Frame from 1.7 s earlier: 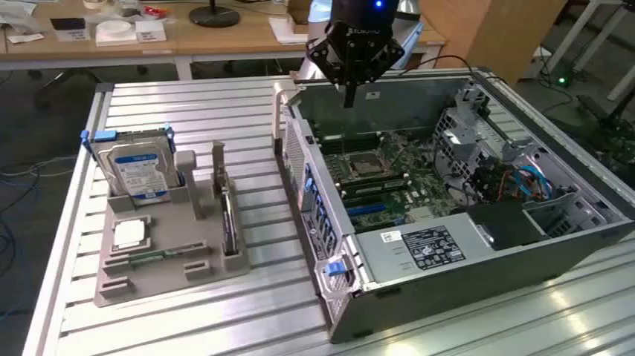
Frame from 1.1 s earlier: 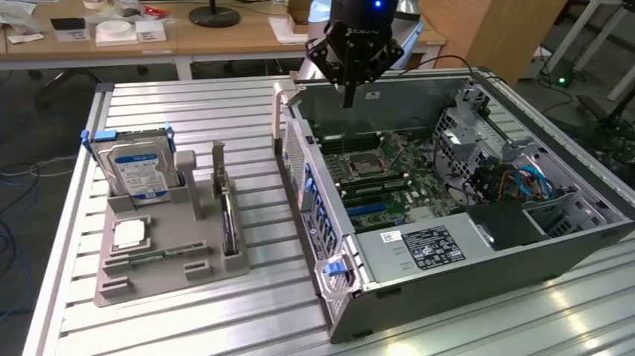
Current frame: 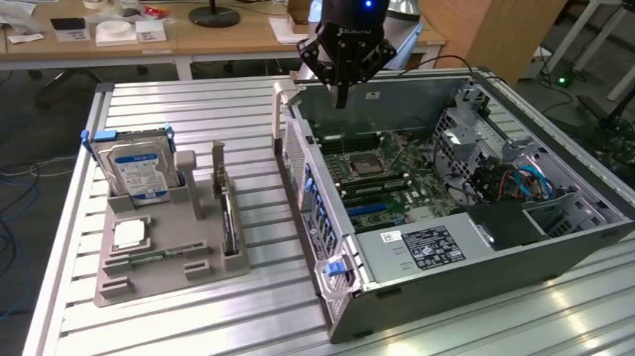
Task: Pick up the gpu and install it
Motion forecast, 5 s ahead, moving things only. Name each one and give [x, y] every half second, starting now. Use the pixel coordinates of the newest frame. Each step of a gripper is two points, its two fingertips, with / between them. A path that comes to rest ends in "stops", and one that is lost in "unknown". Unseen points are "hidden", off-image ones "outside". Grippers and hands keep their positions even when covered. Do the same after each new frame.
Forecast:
gripper: [338, 104]/[338, 104] [334, 105]/[334, 105] [330, 105]/[329, 105] [327, 105]/[327, 105] [325, 105]/[324, 105] [322, 106]/[321, 106] [320, 106]/[319, 106] [317, 106]/[317, 106] [316, 106]/[315, 106] stops

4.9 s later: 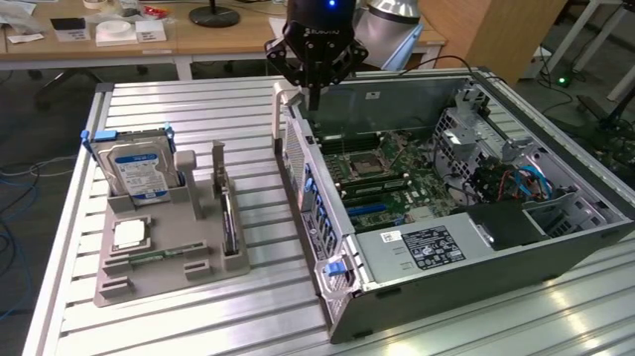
gripper: [312, 107]/[311, 107] [309, 107]/[309, 107] [306, 107]/[306, 107] [303, 107]/[303, 107] [301, 107]/[301, 107] [299, 108]/[298, 108] [296, 108]/[296, 108] [294, 108]/[294, 108] [291, 108]/[291, 108] stops

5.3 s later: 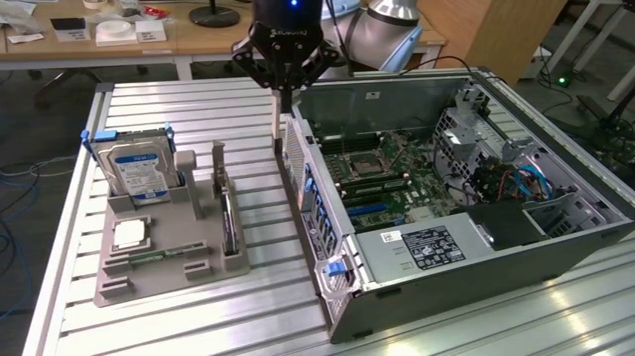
gripper: [285, 109]/[284, 109] [282, 109]/[282, 109] [279, 110]/[279, 110] [277, 110]/[277, 110] [275, 110]/[275, 110] [273, 111]/[272, 111] [271, 111]/[270, 111] [268, 112]/[268, 112] [266, 112]/[265, 112] stops

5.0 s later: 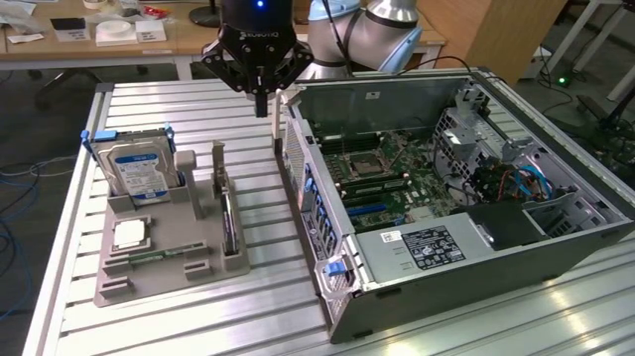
gripper: [261, 113]/[261, 113] [259, 113]/[259, 113] [257, 114]/[256, 114] [254, 114]/[254, 114] [251, 114]/[251, 114] [249, 115]/[249, 115] [247, 115]/[246, 115] [245, 115]/[244, 115] [243, 116]/[242, 116] stops

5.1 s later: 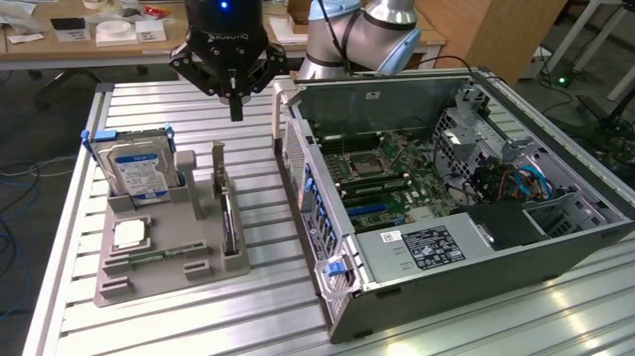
gripper: [237, 117]/[237, 117] [235, 117]/[234, 117] [232, 118]/[232, 118] [229, 118]/[228, 118] [226, 119]/[225, 119] [224, 119]/[223, 119] [221, 119]/[221, 119] [217, 120]/[216, 120] [211, 121]/[211, 121] stops

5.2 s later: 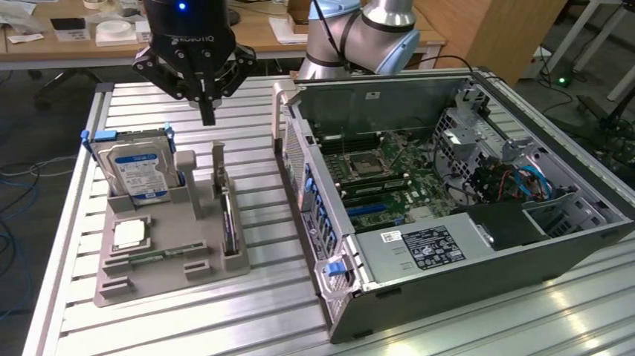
gripper: [209, 121]/[209, 121] [209, 121]/[209, 121] [214, 121]/[204, 121] [221, 120]/[197, 121] [228, 119]/[189, 122] [228, 124]/[189, 126] [228, 126]/[189, 128] [229, 128]/[189, 132] stops

